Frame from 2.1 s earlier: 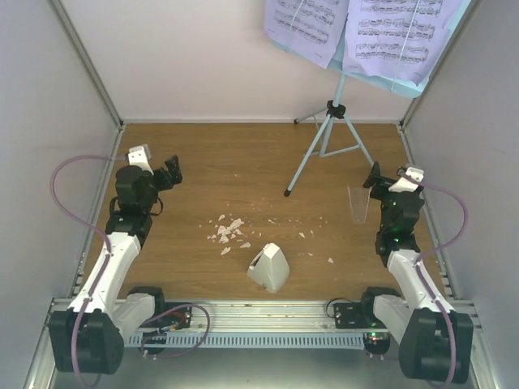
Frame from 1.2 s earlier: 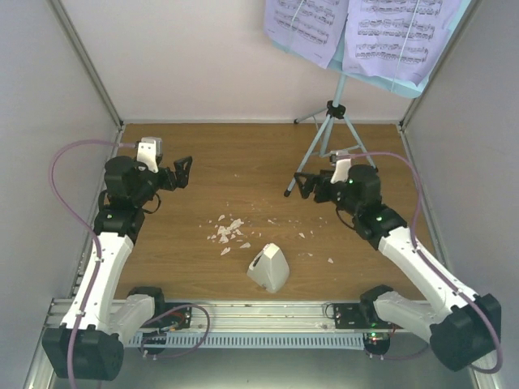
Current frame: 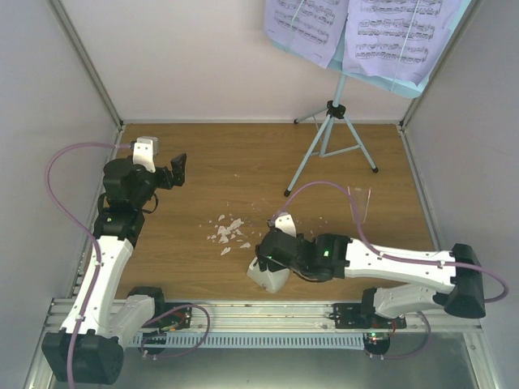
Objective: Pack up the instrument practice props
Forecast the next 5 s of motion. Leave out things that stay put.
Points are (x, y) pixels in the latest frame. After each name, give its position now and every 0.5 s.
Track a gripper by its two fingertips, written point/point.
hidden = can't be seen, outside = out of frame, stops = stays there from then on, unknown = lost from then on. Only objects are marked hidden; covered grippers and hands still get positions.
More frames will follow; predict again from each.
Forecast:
white metronome body: (269, 268) (268, 265) (267, 260) (266, 258) (266, 258) (266, 258) (266, 258) (262, 255) (260, 252) stops
robot's left gripper: (153, 152)/(185, 155) (153, 152)/(185, 155) (161, 152)/(192, 158) (174, 154)/(203, 163) (212, 186)/(233, 192) (215, 234)/(232, 235) (235, 265)/(246, 270) (244, 263)/(252, 271) (245, 265)/(254, 274) (228, 252)/(242, 257) (234, 244)/(244, 251)
robot's right gripper: (257, 251)/(285, 243) (260, 249)/(280, 244) (251, 253)/(266, 238) (250, 246)/(264, 224) (264, 217)/(290, 195) (293, 239)/(311, 238) (283, 256)/(296, 257) (279, 250)/(292, 252) (267, 226)/(280, 227) (282, 242)/(299, 241) (279, 266)/(297, 263)

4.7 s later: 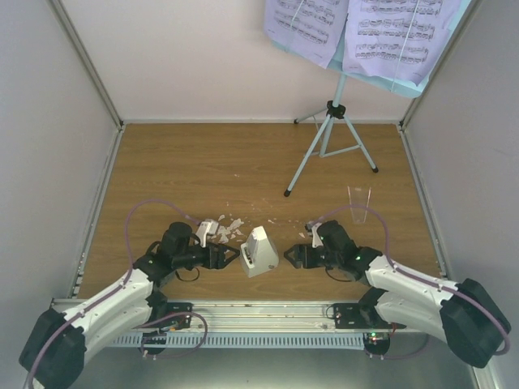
white metronome body: (259, 253) (258, 249) (254, 240) (251, 235) stops
robot's left gripper: (226, 250)/(239, 252) (237, 246)/(245, 253) (239, 246)/(245, 253) (231, 226)/(244, 232) (237, 154)/(257, 169) (229, 156)/(250, 172) (223, 155)/(246, 170) stops
robot's right gripper: (285, 254)/(302, 253) (278, 265)/(296, 261) (272, 241)/(293, 239) (270, 219)/(294, 214) (270, 223)/(287, 198) (255, 236)/(261, 205) (247, 235)/(251, 205) (246, 235)/(249, 204) (249, 231)/(253, 202) (251, 229)/(254, 207) (251, 228)/(254, 208)

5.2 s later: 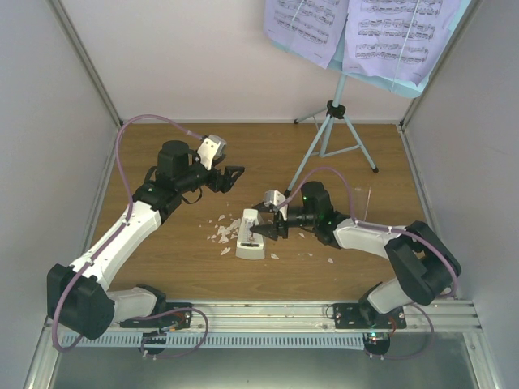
clear plastic metronome cover: (358, 204) (358, 204) (358, 204) (358, 204) (358, 204) (358, 204) (358, 204) (359, 203) (359, 198) (348, 170) (278, 188)
robot's left gripper: (225, 156)/(243, 169) (225, 156)/(244, 170) (225, 156)/(244, 170) (220, 156)/(241, 170) (222, 156)/(243, 171) (222, 156)/(244, 171) (221, 155)/(244, 171) (221, 155)/(244, 171) (220, 155)/(243, 170) (218, 155)/(241, 171) (200, 147)/(229, 166)
robot's right gripper: (251, 229)/(253, 209) (249, 227)/(252, 206) (249, 229)/(254, 201) (280, 199)/(298, 181) (353, 187)/(375, 198) (354, 204)/(373, 215) (359, 210)/(372, 218) (361, 212)/(367, 216) (364, 215)/(364, 215) (356, 185)/(356, 185) (279, 210)/(280, 209)

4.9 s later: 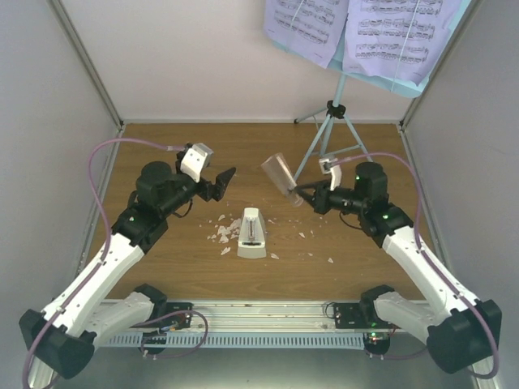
clear plastic metronome cover: (282, 178) (254, 248) (256, 266) (256, 263) (256, 264) (256, 263) (256, 264) (256, 265) (257, 266) (261, 262) (268, 237)
robot's left gripper: (208, 151)/(234, 169) (222, 150)/(238, 175) (253, 231)/(257, 249) (262, 259)/(266, 273) (260, 262)/(264, 271) (258, 263)/(261, 271) (259, 266)/(261, 272) (259, 269)/(261, 273) (260, 270)/(261, 274) (261, 274)/(261, 275) (277, 241)/(277, 242)
robot's right gripper: (295, 190)/(296, 189) (269, 246)/(269, 246) (273, 265)/(273, 265) (272, 264)/(272, 263) (272, 264)/(272, 263) (272, 262)/(272, 262) (272, 263)/(272, 263) (272, 264)/(272, 264) (272, 265)/(273, 264) (270, 262)/(275, 255) (299, 193)/(318, 181)

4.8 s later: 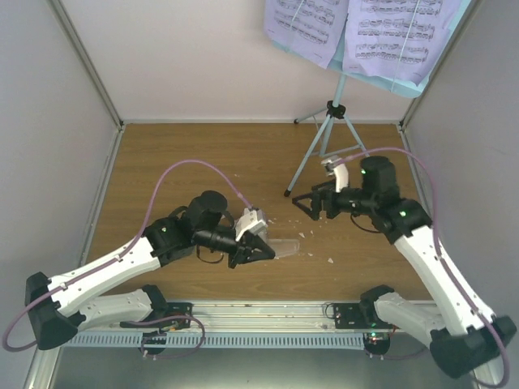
white metronome body: (252, 234) (252, 234) (252, 234) (252, 234) (252, 234) (252, 234) (252, 234) (252, 234) (252, 234) (253, 234) (263, 231)
clear plastic metronome cover: (272, 249) (261, 214) (254, 195) (253, 194) (252, 194) (252, 194) (261, 193) (274, 197) (282, 202) (283, 202) (288, 202)
robot's left gripper: (273, 253)/(273, 254) (264, 194)/(264, 194) (255, 193)/(255, 193) (253, 194)/(252, 194) (251, 194)/(251, 194) (251, 194)/(251, 194) (245, 190)/(246, 212) (238, 224)/(251, 231) (234, 239)/(252, 243) (236, 248)/(250, 252) (256, 251)/(268, 257)
robot's right gripper: (292, 201)/(311, 190) (305, 192)/(314, 168) (273, 196)/(276, 171) (258, 186)/(260, 163) (254, 189)/(255, 165) (253, 188)/(253, 171) (257, 189)/(260, 171) (274, 195)/(285, 179) (278, 197)/(290, 182) (277, 197)/(290, 183) (281, 197)/(295, 183)

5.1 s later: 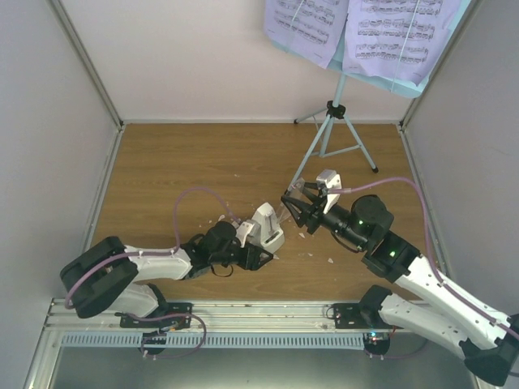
clear plastic metronome cover: (289, 202) (284, 224) (281, 239) (282, 234) (284, 230) (279, 230) (276, 231) (275, 230) stops
robot's left gripper: (260, 250)/(272, 256) (250, 237)/(265, 244) (252, 187)/(266, 198) (260, 196)/(269, 204) (262, 200)/(269, 207) stops
robot's right gripper: (283, 197)/(297, 184) (282, 225)/(294, 213) (274, 234)/(286, 221) (276, 231)/(289, 219) (277, 225)/(289, 213) (271, 226)/(283, 212) (267, 225)/(279, 211) (266, 227)/(277, 214) stops

